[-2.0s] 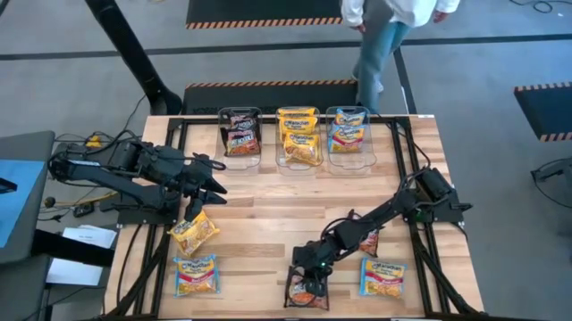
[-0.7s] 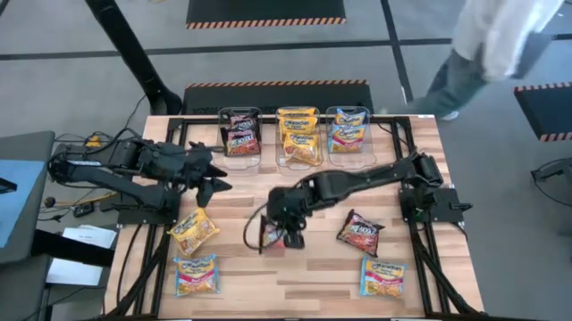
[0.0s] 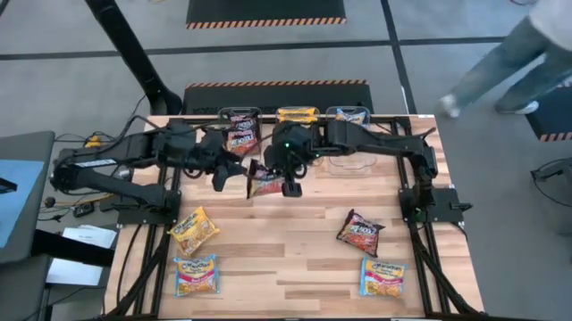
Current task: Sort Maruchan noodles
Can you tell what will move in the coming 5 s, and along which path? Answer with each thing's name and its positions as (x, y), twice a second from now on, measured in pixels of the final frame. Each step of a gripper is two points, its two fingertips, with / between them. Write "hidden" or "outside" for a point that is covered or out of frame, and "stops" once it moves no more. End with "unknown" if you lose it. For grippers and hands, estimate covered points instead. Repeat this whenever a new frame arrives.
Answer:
black and red noodle packet: (267, 179) (268, 176) (266, 174) (261, 173) (261, 175) (264, 176) (259, 173) (237, 154) (237, 149) (238, 144) (238, 142)
robot's left gripper: (243, 158)/(247, 168) (249, 154)/(253, 164) (251, 157)/(253, 168) (252, 158)/(254, 169) (261, 170)/(262, 179) (261, 171)/(262, 175) (255, 166)/(255, 169) (229, 151)/(230, 154) (230, 146)/(231, 149) (230, 142)/(231, 144) (233, 142)/(234, 144)
robot's right gripper: (268, 176)/(268, 175) (268, 168)/(268, 168) (267, 167)/(267, 167) (261, 164)/(261, 163) (264, 168)/(264, 167) (264, 168)/(264, 166) (264, 166)/(263, 156) (273, 140)/(273, 127) (295, 125)/(296, 112) (302, 131)/(302, 118) (302, 131)/(303, 119)

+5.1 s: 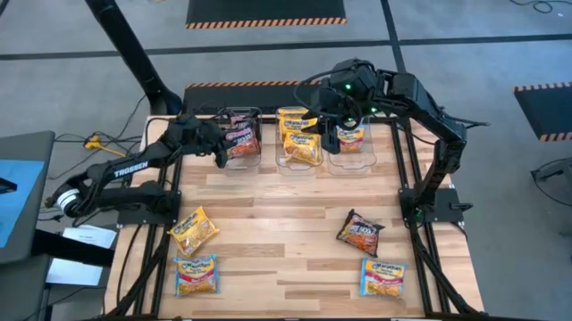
robot's left gripper: (234, 141)/(236, 143) (239, 144)/(240, 146) (237, 143)/(239, 145) (233, 139)/(238, 145) (230, 140)/(236, 147) (232, 128)/(237, 135) (236, 129)/(240, 135) (230, 136)/(232, 144) (230, 162)/(230, 171) (229, 188)/(225, 198) (227, 198)/(222, 209)
robot's right gripper: (302, 131)/(302, 119) (301, 132)/(302, 119) (301, 132)/(302, 119) (301, 132)/(302, 119) (301, 132)/(302, 119) (303, 134)/(304, 121) (312, 146)/(312, 133) (330, 170)/(330, 158) (331, 205)/(333, 194) (334, 249)/(337, 236) (356, 267)/(360, 254)

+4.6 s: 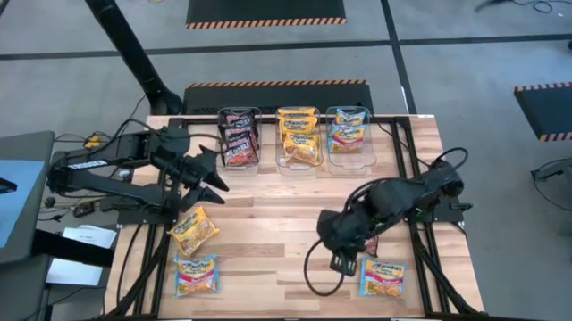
robot's left gripper: (229, 190)/(225, 201) (227, 199)/(222, 210) (227, 202)/(222, 214) (228, 199)/(224, 211) (229, 197)/(226, 208) stops
robot's right gripper: (338, 255)/(341, 243) (361, 270)/(364, 257) (380, 289)/(384, 277) (384, 294)/(389, 283) (384, 297)/(388, 280) (384, 292)/(389, 277) (379, 287)/(380, 284) (380, 288)/(380, 288) (385, 292)/(385, 292) (368, 264)/(368, 264) (343, 223)/(343, 223)

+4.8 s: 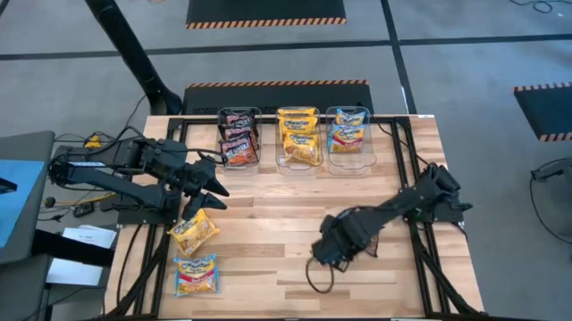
robot's left gripper: (229, 195)/(227, 207) (231, 190)/(229, 201) (233, 174)/(233, 186) (232, 158)/(235, 169) (231, 150)/(234, 161) (230, 149)/(234, 160) (230, 149)/(234, 160) (230, 148)/(234, 158) (230, 148)/(234, 158) (230, 148)/(234, 158) (227, 152)/(232, 161)
robot's right gripper: (352, 240)/(352, 240) (336, 196)/(336, 196) (337, 158)/(337, 158) (346, 138)/(346, 138) (353, 142)/(353, 142) (353, 141)/(353, 141) (350, 146)/(351, 143) (348, 154)/(350, 147) (354, 156)/(356, 147) (351, 163)/(353, 154) (339, 149)/(343, 140)

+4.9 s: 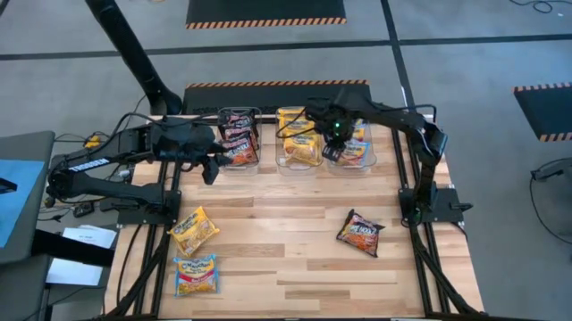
yellow Maruchan noodle packet: (193, 232) (193, 232) (193, 232) (193, 232) (193, 232) (193, 232) (193, 232) (193, 231) (195, 229) (206, 225) (219, 220)
robot's left gripper: (229, 150)/(233, 159) (216, 172)/(220, 180) (196, 194)/(202, 202) (189, 209)/(195, 217) (192, 221)/(198, 229) (198, 229)/(204, 237) (195, 235)/(202, 243) (196, 235)/(203, 243) (197, 231)/(202, 237) (206, 231)/(206, 231) (221, 228)/(221, 228)
robot's right gripper: (341, 150)/(345, 142) (332, 151)/(336, 143) (330, 157)/(333, 148) (327, 168)/(331, 159) (324, 185)/(328, 176) (322, 196)/(326, 186) (321, 198)/(325, 188) (319, 198)/(323, 188) (316, 198)/(320, 188) (316, 198)/(320, 188) (316, 193)/(320, 185)

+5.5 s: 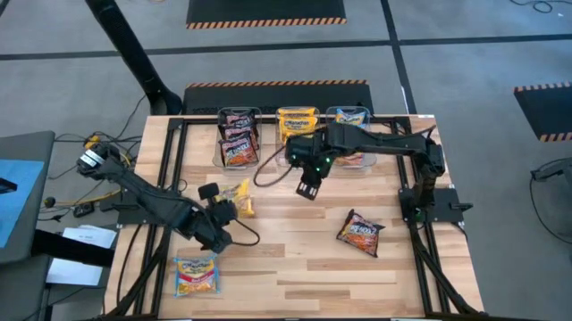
yellow Maruchan noodle packet: (231, 201) (241, 178) (251, 168) (257, 162) (264, 157) (267, 154) (270, 156) (277, 151) (287, 145) (300, 142) (297, 152)
robot's left gripper: (233, 210)/(233, 210) (241, 188)/(241, 188) (250, 176)/(250, 176) (259, 167)/(259, 167) (262, 162)/(262, 162) (264, 163)/(264, 165) (268, 168)/(269, 175) (267, 163)/(268, 174) (257, 138)/(260, 148) (251, 125)/(255, 134) (248, 123)/(253, 131)
robot's right gripper: (309, 185)/(312, 178) (292, 166)/(295, 161) (281, 142)/(286, 137) (278, 139)/(285, 138) (275, 147)/(283, 147) (276, 148)/(279, 148) (277, 149)/(278, 149) (285, 143)/(286, 142) (296, 127)/(297, 127) (306, 121)/(306, 121) (303, 140)/(303, 139)

